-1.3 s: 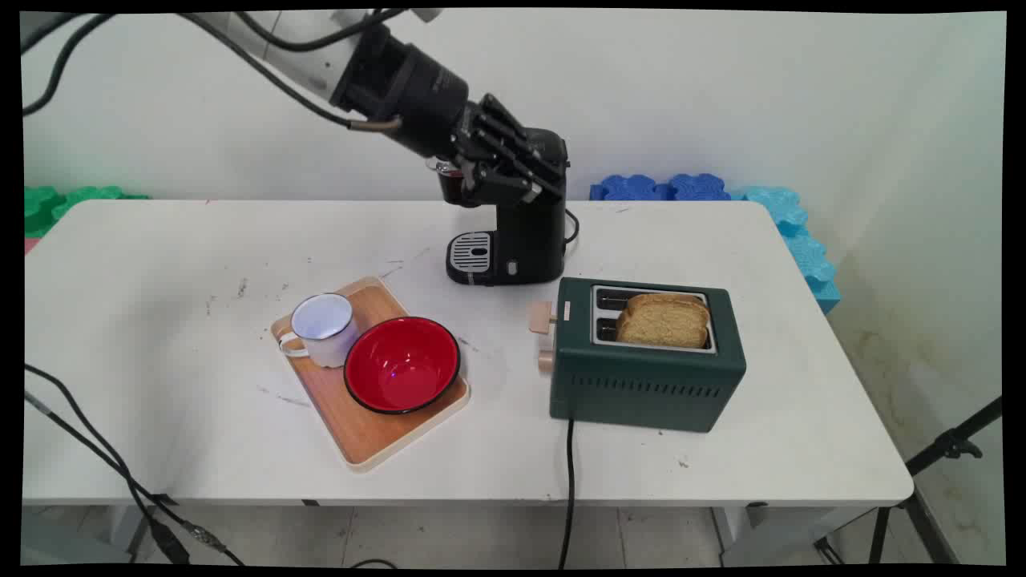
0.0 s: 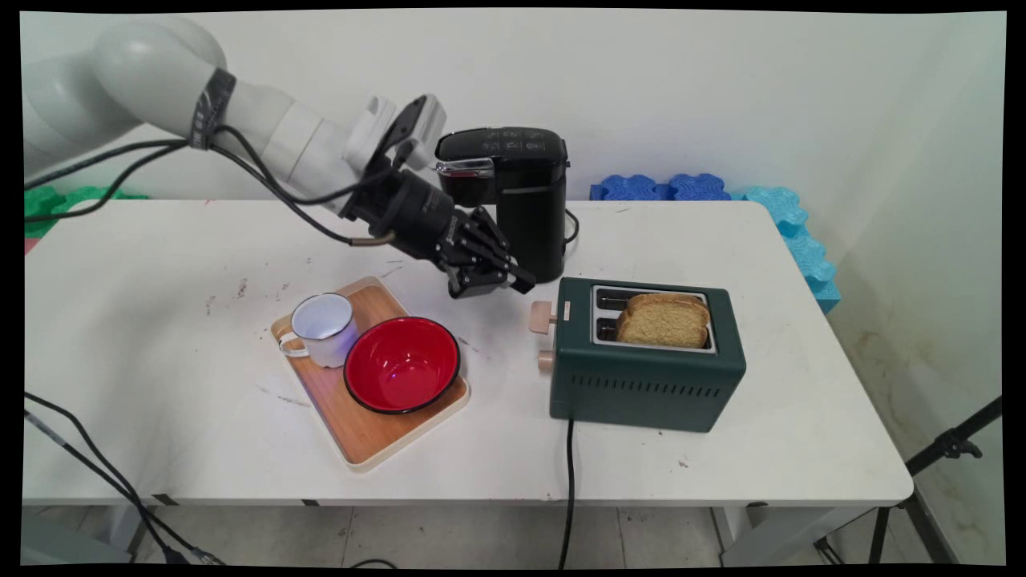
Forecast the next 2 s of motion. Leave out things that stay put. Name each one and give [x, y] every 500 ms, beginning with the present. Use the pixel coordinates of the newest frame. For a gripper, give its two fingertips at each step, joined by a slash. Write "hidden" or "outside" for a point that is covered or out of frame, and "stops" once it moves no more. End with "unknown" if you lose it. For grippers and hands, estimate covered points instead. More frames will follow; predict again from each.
black robot gripper: [526, 292]/[532, 282] [524, 308]/[531, 300] [529, 319]/[536, 311] [533, 327]/[538, 319] [534, 336]/[539, 328]

